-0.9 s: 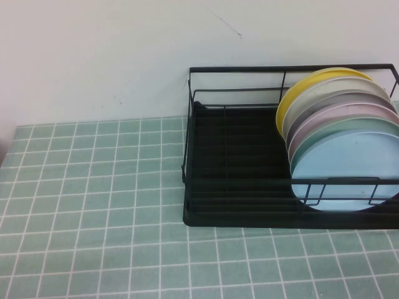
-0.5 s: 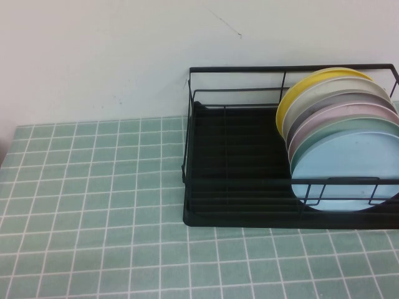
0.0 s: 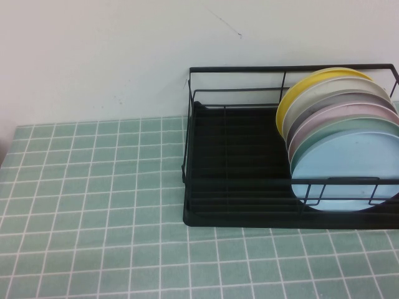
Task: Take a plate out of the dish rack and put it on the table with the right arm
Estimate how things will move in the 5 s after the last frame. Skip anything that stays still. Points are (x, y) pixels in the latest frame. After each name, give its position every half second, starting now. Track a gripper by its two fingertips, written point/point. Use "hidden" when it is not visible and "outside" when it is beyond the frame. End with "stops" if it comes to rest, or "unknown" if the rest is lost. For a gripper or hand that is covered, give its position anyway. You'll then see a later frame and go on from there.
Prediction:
black robot gripper: outside outside outside outside outside outside outside outside (393, 169)/(398, 148) (377, 149)/(387, 123) (373, 151)/(382, 126)

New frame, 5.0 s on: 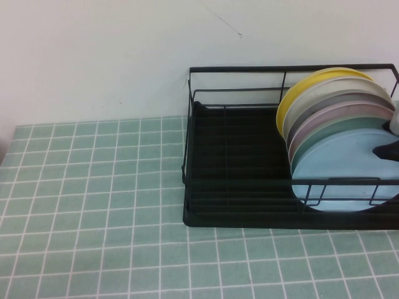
light blue plate: (350, 171) (349, 168) (379, 124) (390, 155) (366, 246) (342, 255) (333, 265) (330, 273) stops
black robot gripper: (373, 151)/(382, 126) (377, 140)/(382, 131) outside outside outside (389, 253)/(391, 259) (379, 258)/(383, 254) (382, 255)/(388, 238) outside outside outside

